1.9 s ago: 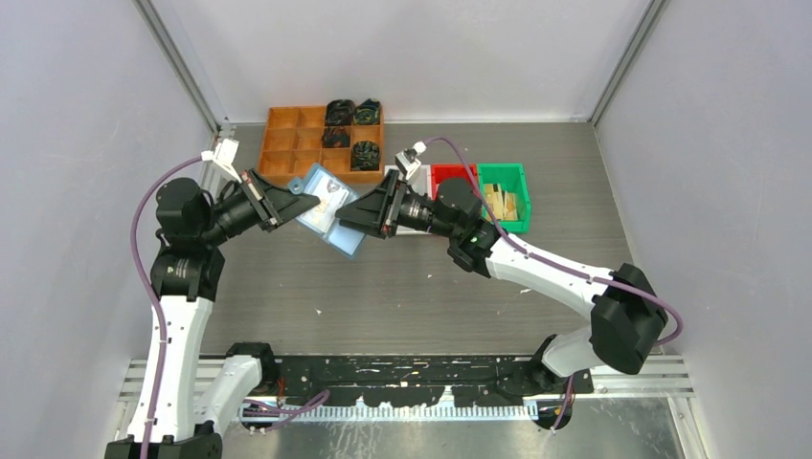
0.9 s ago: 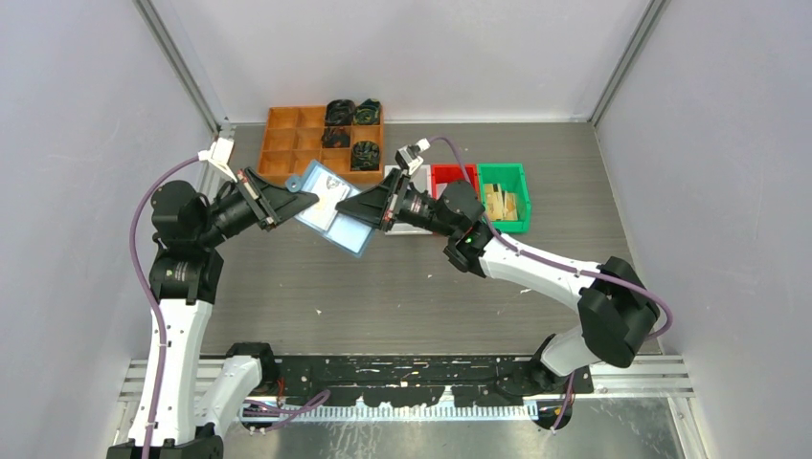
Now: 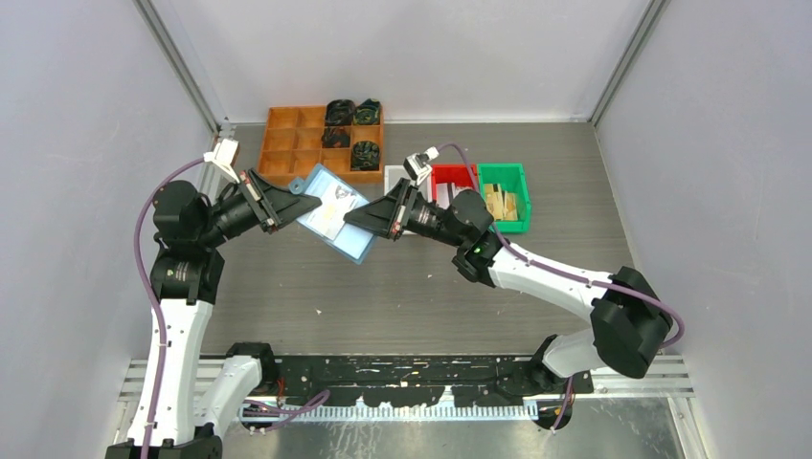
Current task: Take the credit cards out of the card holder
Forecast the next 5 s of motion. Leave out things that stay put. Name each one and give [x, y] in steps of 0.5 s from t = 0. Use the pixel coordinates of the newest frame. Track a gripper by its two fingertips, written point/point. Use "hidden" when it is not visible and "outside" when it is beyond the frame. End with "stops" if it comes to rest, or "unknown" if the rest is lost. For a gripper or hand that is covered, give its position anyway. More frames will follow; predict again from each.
blue card holder: [335, 213] [334, 212] [333, 216] [332, 226] [332, 241] [333, 258] [334, 265] [334, 266] [335, 265] [333, 266] [324, 267]
white credit card: [331, 209] [332, 212] [354, 211] [409, 202] [458, 197] [454, 199] stops
robot's left gripper: [319, 200]/[319, 199] [318, 200]/[319, 199] [317, 199]/[318, 198] [310, 189]/[311, 189] [311, 231]/[311, 233] [311, 248]/[311, 251] [311, 252]/[311, 255] [311, 252]/[311, 255] [311, 250]/[312, 253] [312, 251]/[313, 254] [305, 248]/[307, 251]
robot's right gripper: [345, 216]/[345, 216] [343, 218]/[343, 223] [341, 217]/[341, 218] [392, 217]/[393, 218] [462, 202]/[463, 202] [471, 197]/[471, 197] [455, 195]/[457, 195] [439, 191]/[454, 189] [404, 164]/[421, 164] [353, 267]/[348, 257] [338, 289]/[339, 281]

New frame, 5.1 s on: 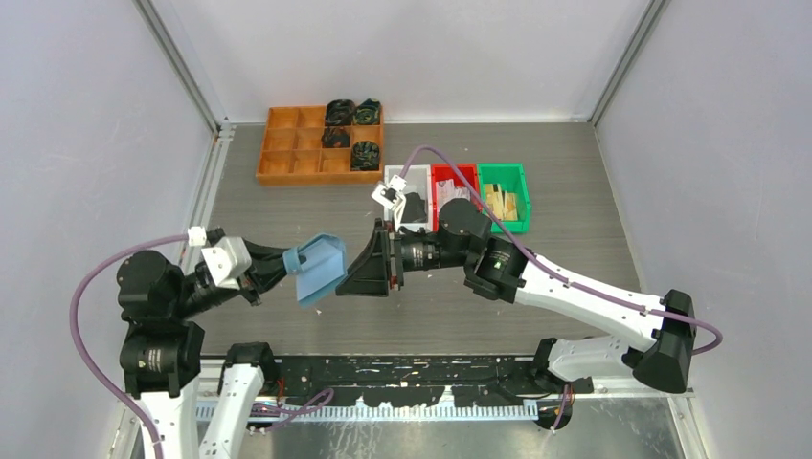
blue card holder: [321, 268] [328, 267] [335, 266] [342, 265] [343, 268] [344, 273] [347, 277] [345, 269] [343, 263] stops
robot's left gripper: [303, 249]/[305, 253] [302, 252]/[304, 256] [311, 252]/[312, 255] [312, 237]/[313, 244] [312, 235]/[312, 236] [313, 244]/[314, 249] [315, 256]/[315, 259] [314, 250]/[314, 251] stops
robot's right gripper: [336, 287]/[339, 279] [343, 275]/[356, 259] [318, 260]/[320, 254] [331, 255]/[331, 254] [333, 257]/[333, 255] [334, 265]/[334, 263] [335, 271]/[336, 269] [342, 277]/[345, 257] [332, 246]/[338, 240] [359, 269]/[366, 247] [339, 235]/[355, 223]

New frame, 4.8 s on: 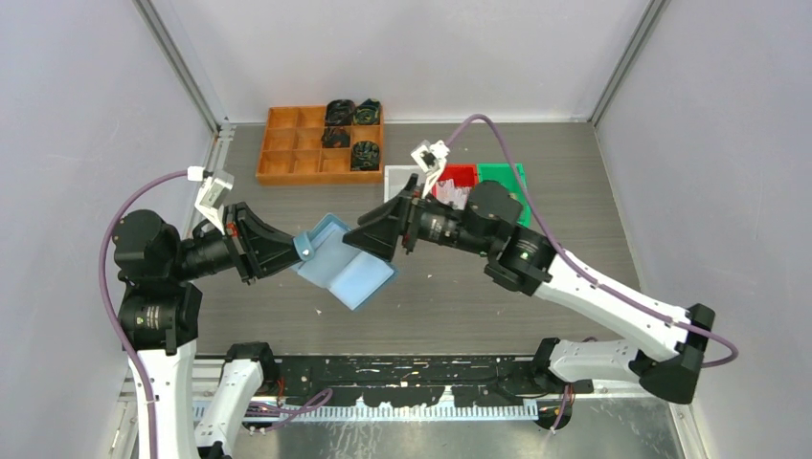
robot's right gripper: [344, 235]/[359, 219] [339, 236]/[352, 225] [377, 282]/[387, 254] [346, 238]/[365, 219] [337, 234]/[352, 218] [355, 265]/[368, 246] [384, 253]/[397, 222] [335, 241]/[349, 227] [340, 238]/[342, 235] [342, 243]/[344, 240] [342, 246]/[344, 242]

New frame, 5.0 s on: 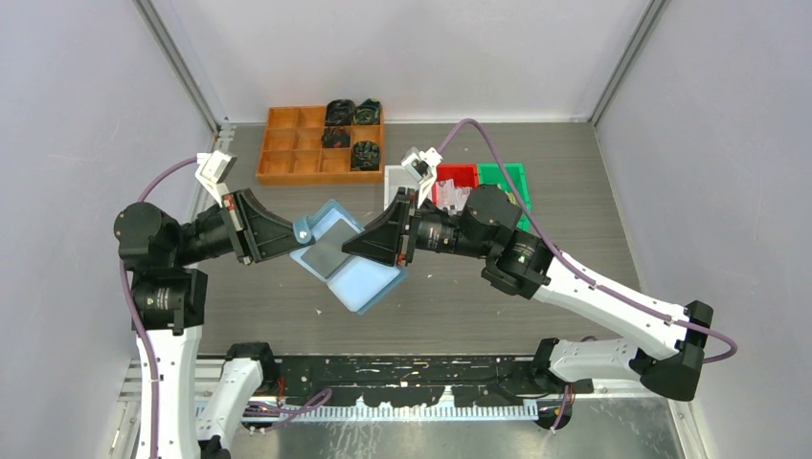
blue card holder: [348, 257] [348, 259] [348, 259] [342, 255] [335, 253] [330, 250] [332, 245] [336, 246] [337, 246] [332, 247] [327, 243]
robot's left gripper: [314, 233]/[314, 233] [314, 233]/[314, 234] [314, 232]/[314, 232] [315, 228]/[315, 228] [308, 234]/[309, 235] [304, 232]/[305, 234] [307, 229]/[308, 230] [313, 235]/[314, 238] [314, 236]/[315, 237] [308, 234]/[310, 236] [298, 227]/[306, 232]
robot's right gripper: [342, 246]/[344, 242] [343, 246]/[344, 244] [344, 248]/[345, 246] [352, 266]/[356, 254] [349, 259]/[350, 258] [342, 253]/[343, 252] [342, 247]/[343, 246] [344, 247]/[345, 246] [346, 247]/[347, 246] [344, 250]/[346, 249] [341, 253]/[342, 252]

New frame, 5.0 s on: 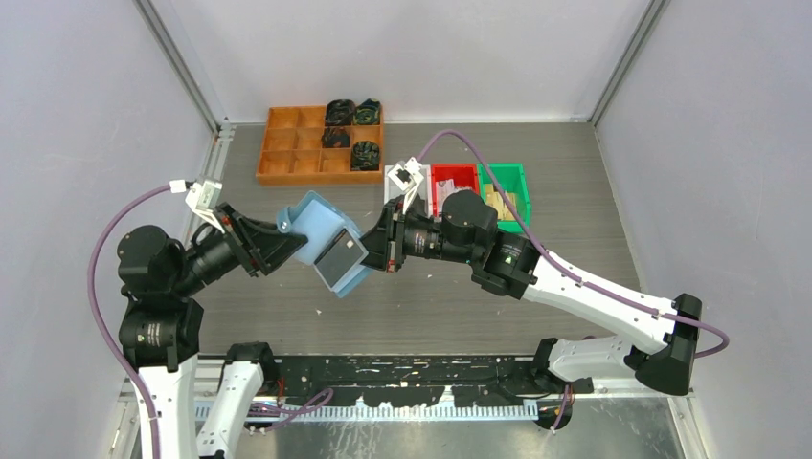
blue card holder: [326, 242] [324, 238] [327, 244] [332, 264] [331, 270] [317, 261] [320, 227] [324, 202] [326, 196] [330, 191] [328, 184]
dark grey credit card: [340, 257] [337, 254] [337, 260] [338, 283] [337, 293] [326, 284] [320, 250] [313, 224] [310, 216] [314, 210] [313, 202]
robot's left gripper: [298, 228]/[306, 233] [312, 235]/[313, 236] [310, 236]/[310, 238] [313, 260]/[313, 262] [315, 268]/[315, 270] [312, 256]/[317, 270] [316, 240]/[318, 244] [315, 232]/[315, 234] [315, 233]/[315, 235] [315, 248]/[315, 254] [304, 223]/[309, 233]
robot's right gripper: [341, 253]/[342, 252] [338, 250]/[339, 249] [376, 270]/[389, 249] [360, 269]/[364, 239] [332, 282]/[332, 273] [320, 261]/[320, 259] [333, 205]/[333, 204] [327, 197]/[327, 196] [329, 198]/[329, 197] [333, 193]/[333, 192] [332, 188]/[332, 188]

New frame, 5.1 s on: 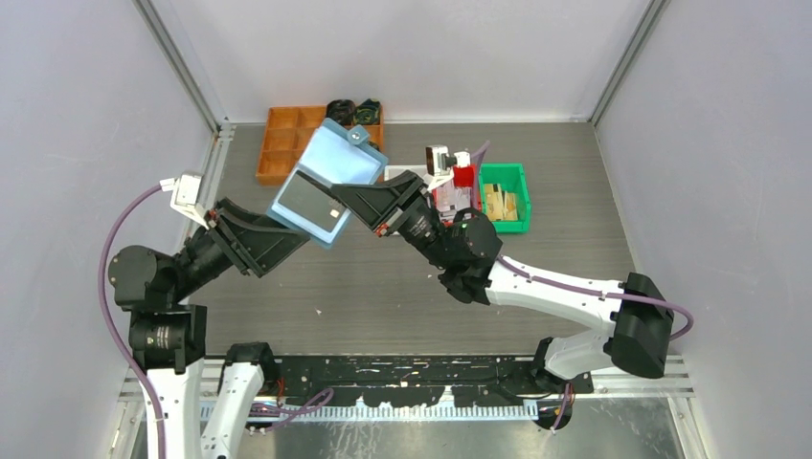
blue card holder: [327, 183] [324, 188] [320, 194] [318, 207] [324, 256] [325, 279] [330, 286] [334, 282] [336, 270] [338, 254] [333, 239]
dark grey credit card: [312, 200] [309, 205] [307, 210] [305, 221] [308, 260] [313, 279] [314, 286] [319, 282] [324, 270] [327, 254] [325, 239]
robot's left gripper: [302, 220]/[307, 229] [294, 201]/[297, 206] [291, 195]/[291, 195] [297, 225]/[298, 226] [300, 260]/[301, 262] [304, 277]/[304, 279] [308, 277]/[308, 279] [321, 273]/[323, 283] [326, 267]/[326, 269] [325, 247]/[326, 249] [323, 237]/[324, 237]
robot's right gripper: [332, 185]/[332, 185] [320, 176]/[320, 176] [320, 174]/[320, 173] [358, 192]/[370, 182] [370, 232]/[380, 204] [336, 291]/[342, 256] [339, 279]/[339, 278] [342, 280]/[342, 279] [347, 269]/[347, 266] [384, 194]/[388, 184] [354, 224]/[354, 221]

